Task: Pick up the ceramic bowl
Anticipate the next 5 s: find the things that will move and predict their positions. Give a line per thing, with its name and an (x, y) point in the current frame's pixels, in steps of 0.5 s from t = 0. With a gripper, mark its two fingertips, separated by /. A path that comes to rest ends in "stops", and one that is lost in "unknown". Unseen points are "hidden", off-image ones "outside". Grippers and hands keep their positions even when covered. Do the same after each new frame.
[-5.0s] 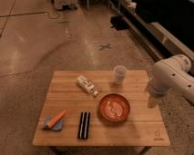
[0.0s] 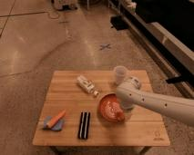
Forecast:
red ceramic bowl: (115, 108) (114, 107) (114, 106) (113, 105) (112, 104) (112, 104) (111, 103) (111, 102) (110, 101) (110, 100) (109, 100)
robot's right gripper: (126, 122)/(120, 106) (125, 120)/(119, 107) (124, 120)/(119, 107) (123, 120)/(118, 107) (122, 120)/(117, 107) (122, 120)/(116, 107) (121, 120)/(115, 106) (120, 119)/(115, 107) (118, 116)/(115, 108) (119, 115)/(115, 106) (118, 112)/(116, 108)

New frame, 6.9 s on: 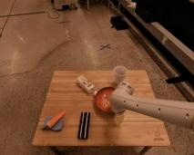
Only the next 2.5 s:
red ceramic bowl: (109, 100) (110, 100) (110, 100) (109, 98) (109, 97) (108, 96)
robot's right gripper: (118, 123)/(110, 105) (115, 117)/(112, 111) (114, 112)/(114, 111) (114, 111)/(114, 110) (114, 109)/(114, 108) (115, 107)/(114, 106)

